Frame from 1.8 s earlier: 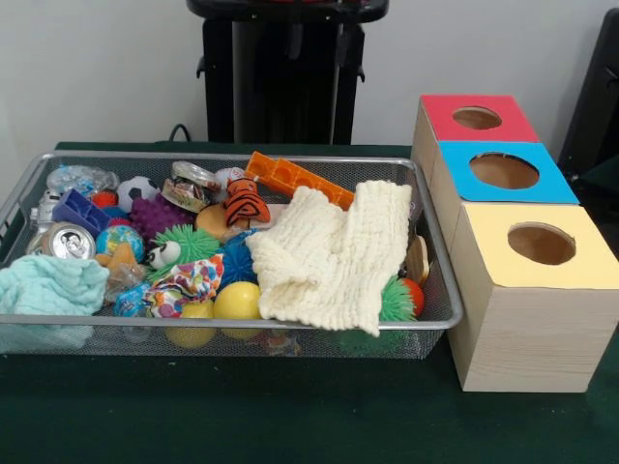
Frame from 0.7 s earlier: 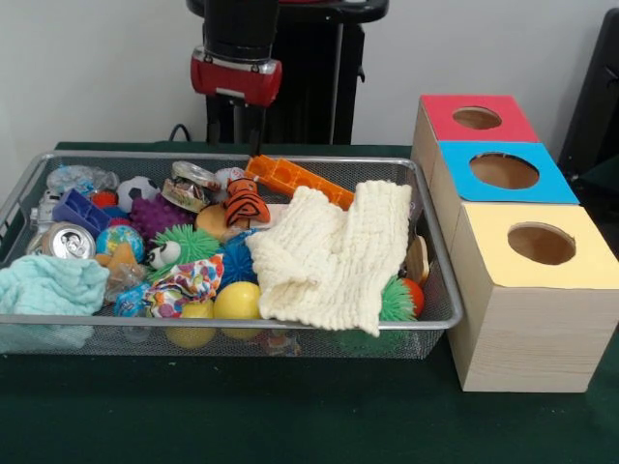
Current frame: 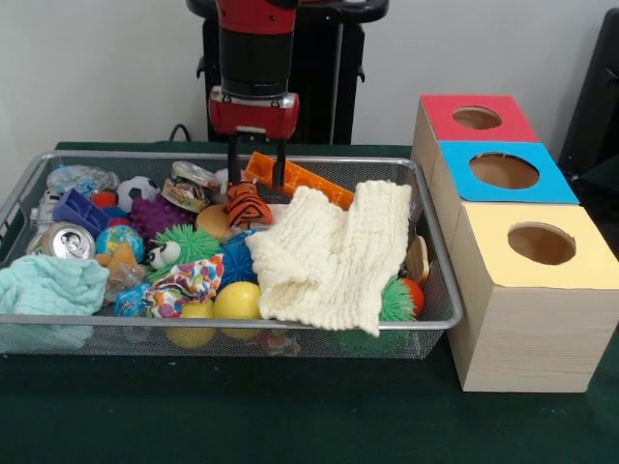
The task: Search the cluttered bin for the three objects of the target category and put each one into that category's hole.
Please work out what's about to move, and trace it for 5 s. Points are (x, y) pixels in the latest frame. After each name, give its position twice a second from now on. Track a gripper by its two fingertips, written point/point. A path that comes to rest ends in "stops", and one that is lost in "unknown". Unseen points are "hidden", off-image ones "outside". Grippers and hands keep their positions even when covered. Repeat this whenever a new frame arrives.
gripper: (267, 185)/(235, 183) (259, 207)/(226, 205) (252, 224)/(218, 221) (265, 237)/(232, 236) (265, 238)/(232, 237) (253, 237)/(220, 237) (255, 235)/(222, 236) (262, 235)/(229, 237) (264, 235)/(231, 236) (263, 235)/(233, 236) (249, 233)/(248, 233)

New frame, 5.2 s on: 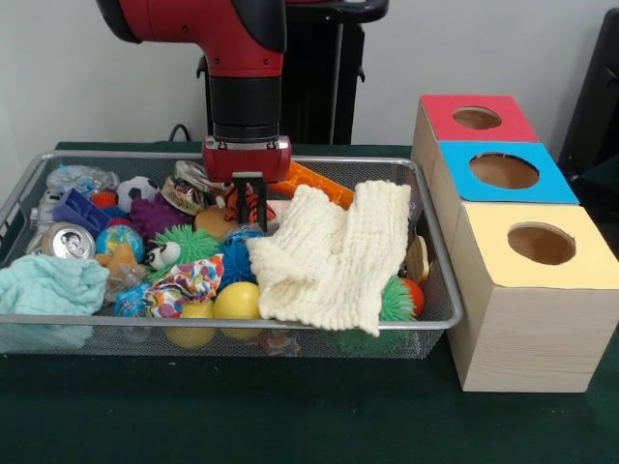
orange striped plush tiger: (249, 205) (252, 188) (255, 147) (273, 125) (326, 127) (366, 115) (390, 90) (414, 77) (423, 75) (425, 75) (427, 69)
gripper: (249, 232)/(248, 232) (253, 217)/(253, 217) (254, 167)/(253, 167) (261, 147)/(260, 147) (329, 151)/(328, 151) (368, 137)/(368, 137) (390, 110)/(390, 110) (410, 96)/(409, 96) (422, 95)/(421, 95) (421, 96)/(420, 96) (423, 89)/(422, 89)

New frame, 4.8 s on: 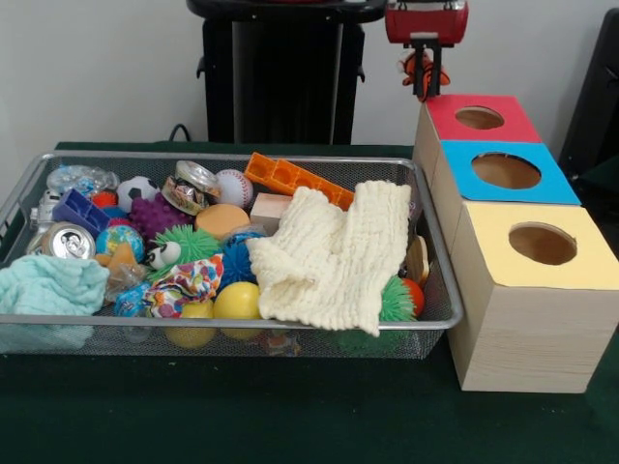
orange striped plush tiger: (426, 72) (428, 60) (423, 50) (449, 55) (458, 62) (464, 65) (476, 78) (474, 100) (468, 111) stops
gripper: (421, 93)/(421, 93) (425, 80)/(424, 80) (415, 69)/(415, 69) (447, 75)/(446, 75) (456, 84)/(456, 84) (457, 87)/(456, 87) (472, 98)/(472, 98) (471, 118)/(470, 117) (459, 136)/(458, 136) stops

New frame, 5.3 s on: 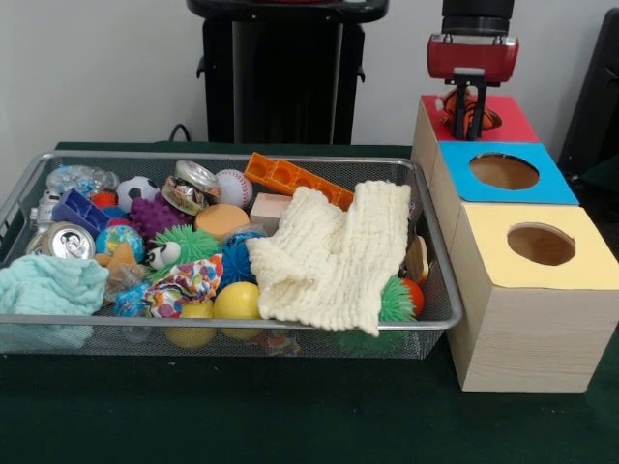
orange striped plush tiger: (469, 112) (471, 111) (472, 111) (469, 109) (462, 105) (461, 103) (464, 103) (469, 102) (478, 102) (480, 104) (477, 107)
gripper: (460, 135)/(460, 135) (464, 133)/(464, 133) (466, 131)/(466, 131) (464, 130)/(463, 130) (457, 125)/(457, 125) (458, 122)/(458, 122) (460, 121)/(460, 121) (461, 121)/(460, 121) (474, 121)/(473, 121) (475, 123)/(474, 122) (473, 128)/(472, 128)

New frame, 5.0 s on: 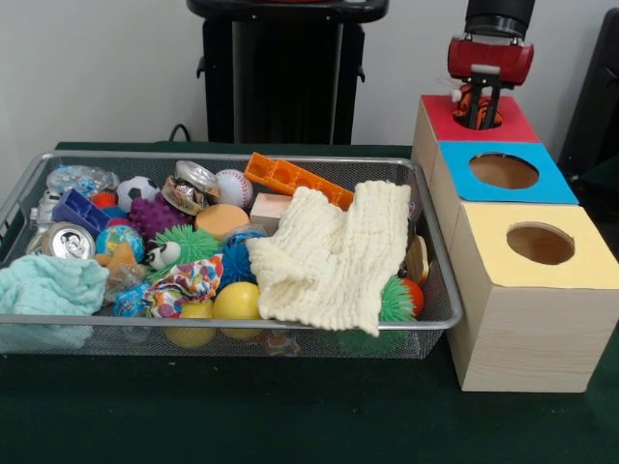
orange striped plush tiger: (477, 107) (474, 112) (471, 114) stops
gripper: (472, 129)/(472, 129) (470, 138)/(469, 138) (470, 142)/(467, 142) (472, 143)/(459, 142) (472, 143)/(459, 142) (466, 144)/(466, 144) stops

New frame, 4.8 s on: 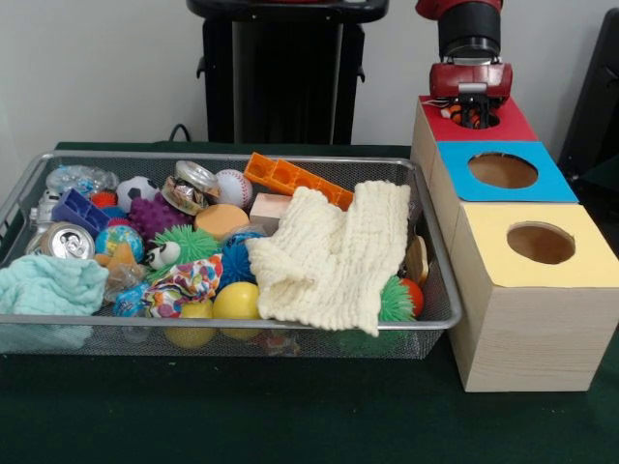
orange striped plush tiger: (467, 116) (468, 117) (470, 117) (470, 117) (472, 114) (471, 111) (469, 110) (469, 110) (469, 109) (471, 105) (472, 101)
gripper: (471, 143)/(471, 143) (470, 147)/(470, 147) (470, 150)/(470, 150) (468, 151)/(468, 151) (466, 146)/(466, 146) (465, 139)/(465, 139) (473, 139)/(456, 137) (473, 138)/(456, 136) (474, 137)/(456, 135) (476, 128)/(457, 127) (483, 120)/(457, 117)

